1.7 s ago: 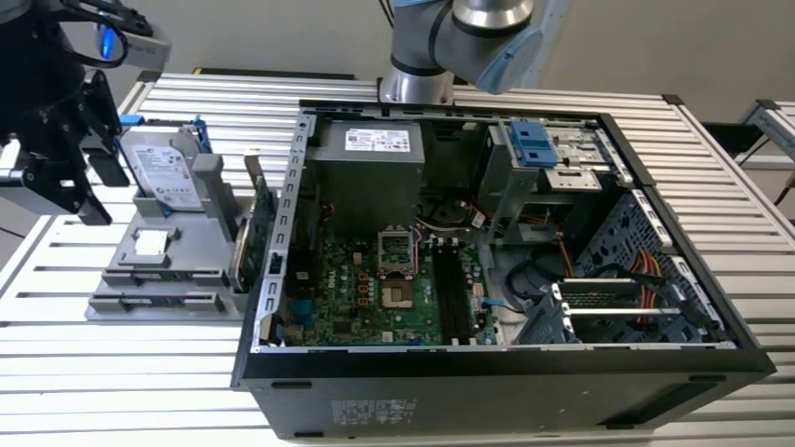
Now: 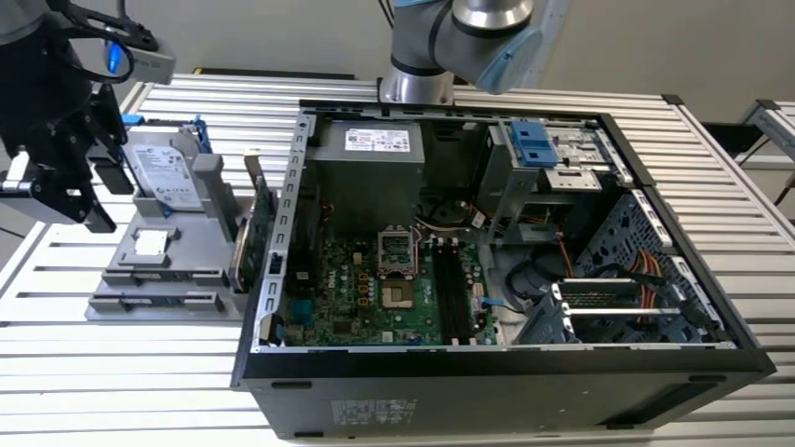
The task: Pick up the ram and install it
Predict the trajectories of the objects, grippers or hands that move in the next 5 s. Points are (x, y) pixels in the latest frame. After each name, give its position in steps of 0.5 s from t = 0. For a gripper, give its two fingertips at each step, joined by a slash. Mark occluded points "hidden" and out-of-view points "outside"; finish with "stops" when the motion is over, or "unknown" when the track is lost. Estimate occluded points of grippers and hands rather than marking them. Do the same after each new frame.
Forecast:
gripper: (124, 170)/(91, 238) (126, 172)/(92, 240) (127, 174)/(94, 242) (128, 176)/(95, 244) (128, 177)/(96, 245) (129, 178)/(96, 246) (129, 179)/(97, 247) (130, 180)/(98, 248) (131, 182)/(99, 250) stops

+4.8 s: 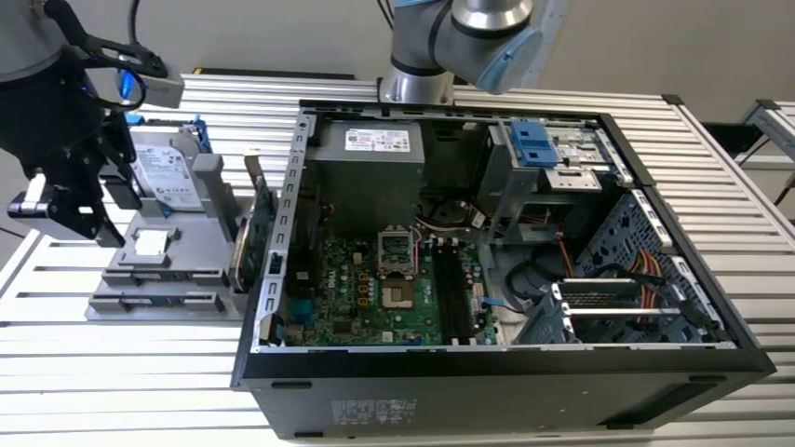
gripper: (133, 186)/(101, 253) (134, 188)/(102, 255) (135, 191)/(104, 258) (136, 193)/(106, 260) (138, 195)/(107, 262) (139, 198)/(109, 265) (140, 199)/(110, 266) (141, 201)/(112, 268) (142, 203)/(113, 270) stops

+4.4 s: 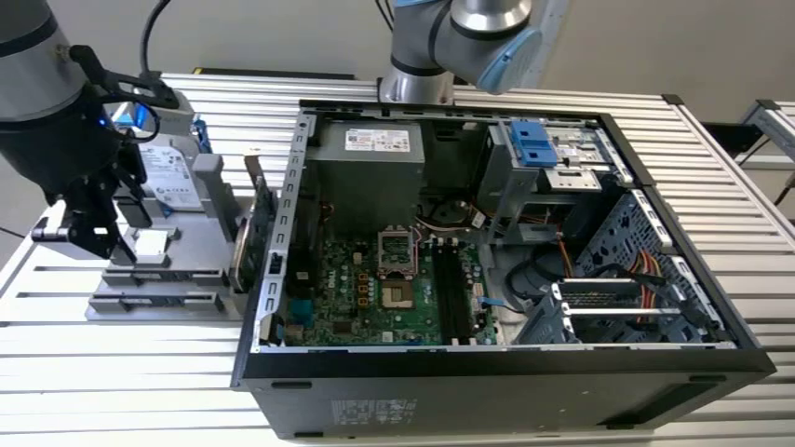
gripper: (143, 205)/(114, 271) (144, 207)/(115, 273) (145, 209)/(117, 275) (146, 211)/(118, 277) (147, 213)/(120, 279) (149, 216)/(121, 281) (150, 218)/(123, 284) (151, 220)/(125, 286) (152, 223)/(126, 288) stops

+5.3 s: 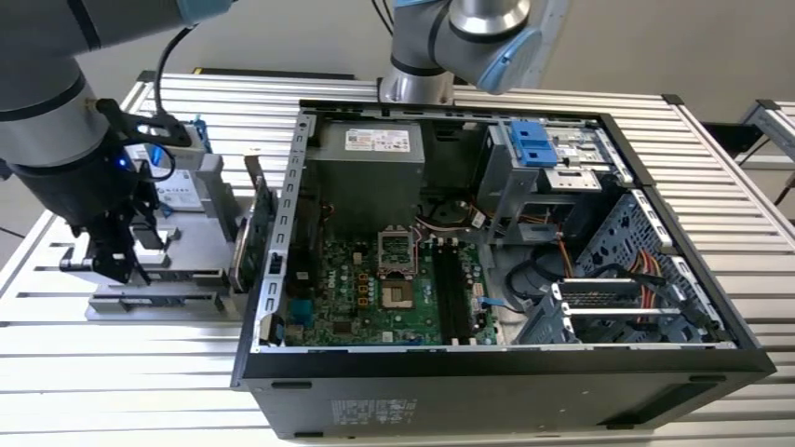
gripper: (155, 229)/(130, 293) (156, 231)/(131, 296) (156, 234)/(131, 299) (156, 237)/(131, 302) (156, 240)/(132, 305) (157, 242)/(133, 308) (158, 244)/(134, 310) (158, 247)/(135, 312) (158, 249)/(135, 315) stops

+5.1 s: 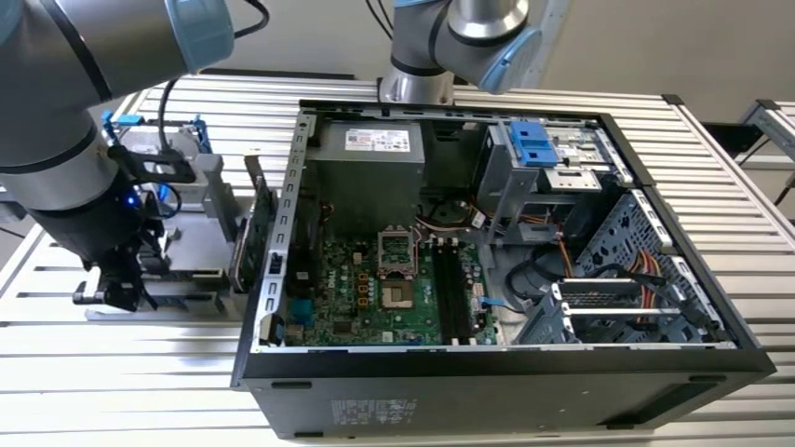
gripper: (160, 255)/(138, 320) (160, 256)/(138, 321) (161, 258)/(139, 323) (162, 261)/(141, 326) (163, 263)/(142, 327) (163, 264)/(142, 328) (163, 264)/(143, 328) (158, 300)/(158, 300) stops

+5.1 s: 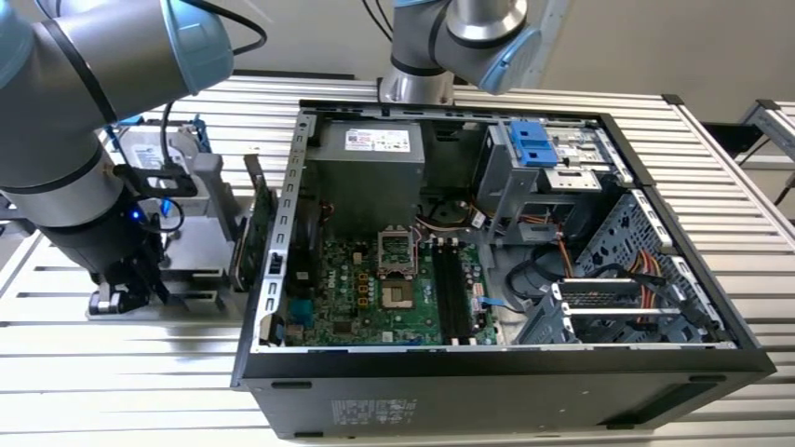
black RAM stick: (154, 303) (154, 303) (153, 302) (151, 300) (149, 297) (148, 294) (145, 292) (144, 289) (142, 287) stops
gripper: (158, 300)/(158, 300) (158, 300)/(158, 300) (158, 300)/(158, 300) (156, 297)/(156, 297) (154, 295)/(154, 295) (153, 293)/(153, 293) (151, 290)/(151, 290) (150, 289)/(150, 289) stops

